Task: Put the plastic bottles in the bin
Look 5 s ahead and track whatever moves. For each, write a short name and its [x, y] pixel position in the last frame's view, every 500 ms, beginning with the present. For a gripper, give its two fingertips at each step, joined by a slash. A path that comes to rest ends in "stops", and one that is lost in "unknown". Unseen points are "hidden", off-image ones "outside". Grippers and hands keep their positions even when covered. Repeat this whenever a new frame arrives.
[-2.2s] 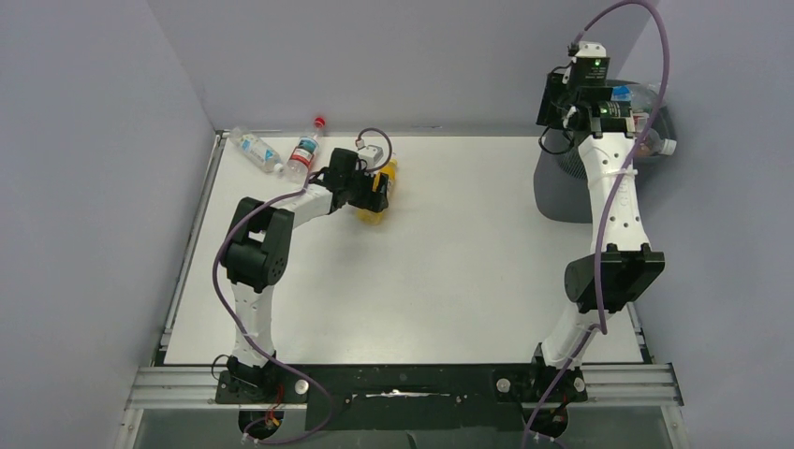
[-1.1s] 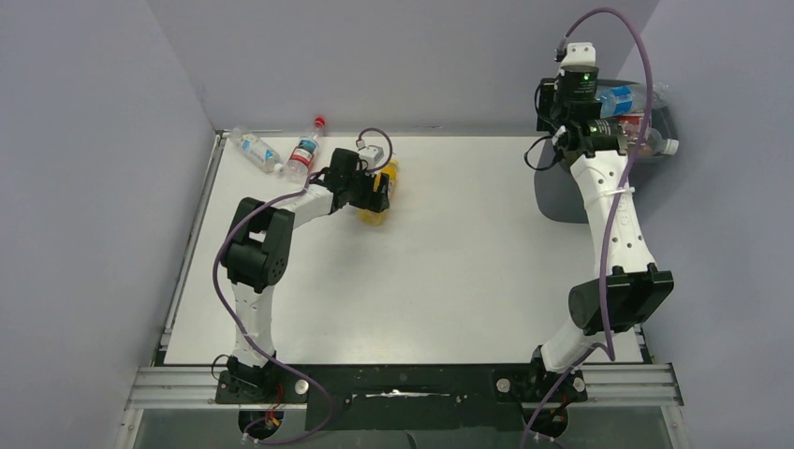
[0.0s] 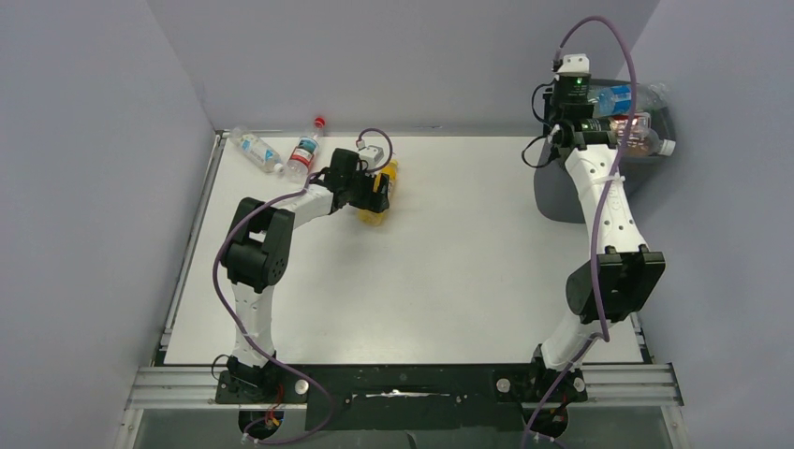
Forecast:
yellow bottle: [378, 193] [378, 193] [381, 195] [384, 195] [388, 196] [384, 194] [365, 169] [384, 121] [432, 107] [472, 114] [486, 125]
grey mesh bin: [597, 153] [594, 155] [592, 156] [578, 160] [563, 166] [514, 182] [498, 188] stops
large clear bottle with blue label: [624, 99] [624, 102] [622, 103] [607, 107] [590, 113] [535, 130] [514, 136] [502, 141] stops
clear bottle with white cap: [628, 143] [623, 145] [619, 146] [607, 150] [592, 155] [540, 173] [518, 180] [512, 184] stops
robot's left gripper: [368, 198]/[387, 205] [368, 198]/[387, 205] [369, 199]/[388, 205] [372, 197]/[392, 204] [376, 197]/[396, 204] [372, 197]/[392, 204] [348, 176]/[371, 183] [359, 131]/[380, 144] [425, 99]/[439, 118] [452, 117]/[463, 135] [463, 118]/[473, 137]
robot's right gripper: [557, 125]/[565, 125] [559, 124]/[560, 124] [555, 126]/[556, 126] [550, 131]/[550, 131] [524, 142]/[524, 142] [473, 170]/[473, 170] [447, 189]/[459, 184] [470, 159]/[508, 152] [509, 141]/[546, 143] [519, 139]/[554, 143] [520, 141]/[554, 145]

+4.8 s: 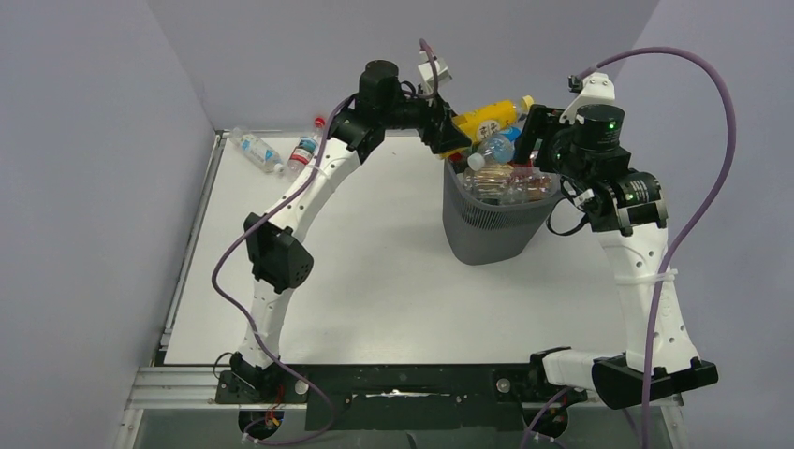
yellow bottle: [486, 125] [486, 125] [481, 116] [479, 112] [477, 120] [461, 129] [449, 143] [443, 147] stops
large clear bottle with blue label: [505, 144] [504, 143] [503, 143] [504, 143] [503, 143] [502, 146] [504, 150] [508, 157] stops
robot's left gripper: [461, 121]/[470, 140] [463, 120]/[473, 140] [461, 126]/[471, 148] [461, 130]/[469, 150] [460, 130]/[468, 150] [432, 121]/[442, 139] [419, 107]/[430, 125] [402, 125]/[416, 146] [400, 140]/[413, 160] [406, 145]/[417, 163] [411, 150]/[422, 165]
robot's right gripper: [519, 140]/[553, 144] [520, 144]/[553, 148] [519, 142]/[551, 147] [518, 129]/[550, 134] [484, 91]/[511, 95] [441, 104]/[465, 101] [422, 116]/[445, 110] [424, 121]/[446, 115] stops

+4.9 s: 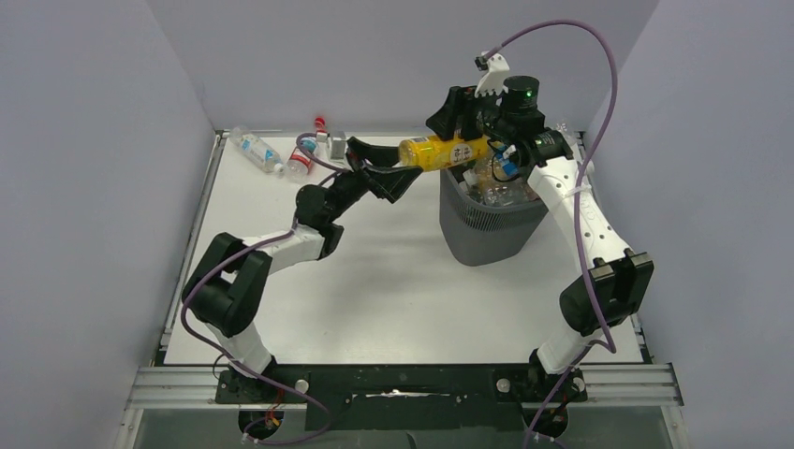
yellow bottle: [447, 151] [449, 148] [451, 146] [447, 143] [426, 127] [447, 121] [455, 125] [461, 132] [463, 148] stops
robot's left gripper: [409, 149]/[420, 166] [414, 146]/[424, 158] [419, 144]/[427, 152] [413, 139]/[418, 147] [403, 105]/[408, 116] [438, 89]/[446, 105] [457, 94]/[466, 112] [464, 100]/[472, 119] [462, 134]/[469, 151] [446, 130]/[458, 153] [394, 98]/[412, 116]
robot's right gripper: [429, 122]/[451, 118] [431, 121]/[453, 117] [436, 119]/[457, 115] [434, 119]/[456, 115] [440, 119]/[468, 114] [465, 115]/[495, 111] [478, 115]/[509, 111] [484, 109]/[515, 105] stops

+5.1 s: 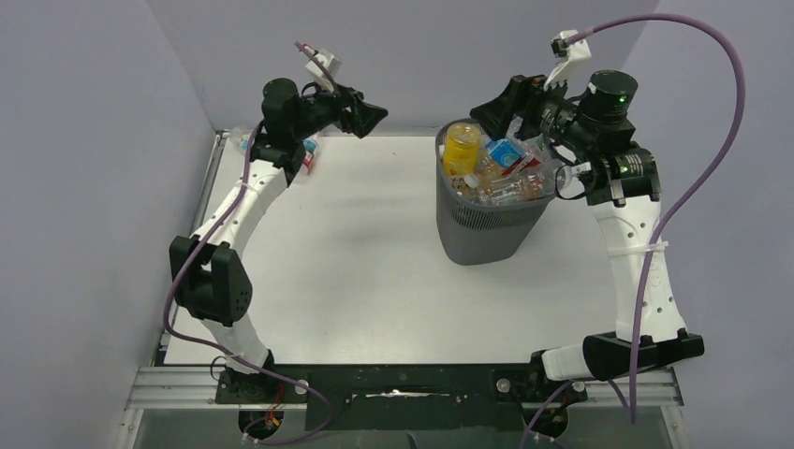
red-capped bottle with red label: [308, 151] [308, 151] [309, 151] [313, 152] [325, 152] [358, 152] [392, 152] [416, 159] [430, 172] [425, 182] [423, 185]
robot's left gripper: [363, 96]/[384, 110] [303, 131]/[331, 134] [284, 145]/[311, 146] [302, 153]/[315, 153] [320, 161]/[330, 157] [344, 145]/[339, 139] [395, 164]/[388, 161] [422, 167]/[422, 171] [423, 179]/[426, 187] [421, 193]/[418, 204] [421, 195]/[415, 207]
robot's right gripper: [470, 111]/[501, 103] [427, 165]/[454, 150] [395, 202]/[420, 184] [390, 215]/[414, 197] [390, 220]/[416, 202] [393, 234]/[421, 214] [410, 184]/[443, 167] [448, 145]/[486, 126] [456, 144]/[497, 122] [454, 142]/[494, 123] [440, 133]/[463, 119]

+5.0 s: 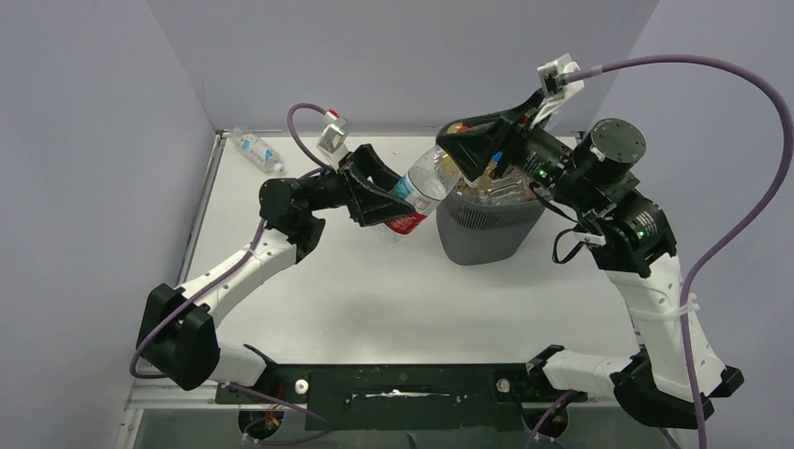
red-capped bottle with red label: [423, 185] [422, 188] [418, 202] [411, 223] [408, 231] [405, 227] [378, 202] [360, 185] [368, 184] [384, 196] [412, 167]
robot's left gripper: [421, 195]/[416, 206] [421, 187]/[411, 208] [397, 172]/[398, 198] [409, 190]/[416, 211] [417, 200]/[420, 211] [413, 198]/[414, 200] [372, 172]/[368, 163] [352, 171]/[344, 155] [368, 170]/[360, 154] [376, 177]/[367, 161] [388, 187]/[380, 172]
robot's right gripper: [440, 133]/[461, 120] [440, 132]/[450, 126] [417, 145]/[427, 140] [385, 173]/[392, 166] [385, 186]/[391, 180] [397, 174]/[418, 157] [428, 169]/[461, 141] [402, 249]/[431, 211] [388, 249]/[421, 210] [379, 230]/[416, 194] [381, 213]/[418, 181]

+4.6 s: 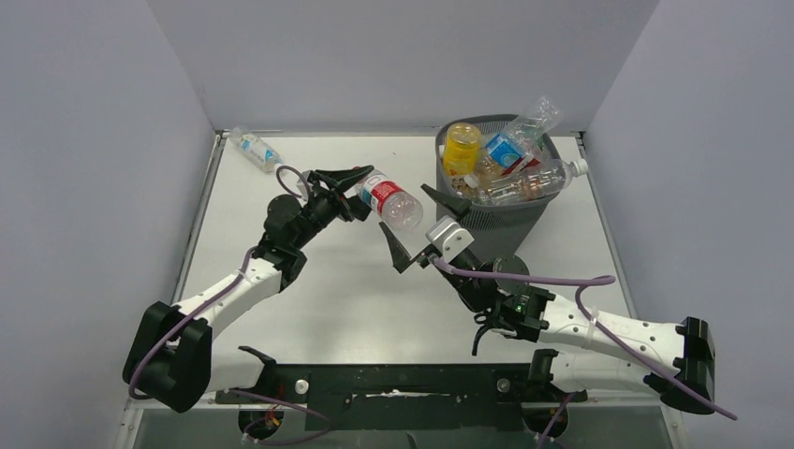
red-capped bottle with red label: [388, 200] [421, 156] [453, 112] [486, 68] [524, 76] [563, 85] [594, 96] [584, 115] [564, 134] [543, 144] [544, 144]
large clear bottle with blue label: [512, 145] [512, 145] [512, 145] [512, 145] [514, 148] [515, 151] [515, 155] [511, 161] [506, 165] stops
robot's left gripper: [382, 185]/[373, 170] [391, 188]/[383, 173] [378, 181]/[364, 155] [337, 154]/[341, 139] [341, 172]/[350, 159] [342, 173]/[351, 161] [347, 178]/[356, 166] [348, 179]/[357, 166] [348, 183]/[357, 170] [348, 183]/[358, 170] [340, 183]/[352, 170]
robot's right gripper: [382, 220]/[421, 186] [382, 210]/[413, 183] [403, 153]/[433, 135] [471, 53]/[509, 42] [503, 69]/[533, 63] [544, 73]/[574, 71] [603, 66]/[634, 69] [585, 91]/[610, 95] [566, 101]/[591, 104] [545, 124]/[569, 128] [562, 101]/[604, 109]

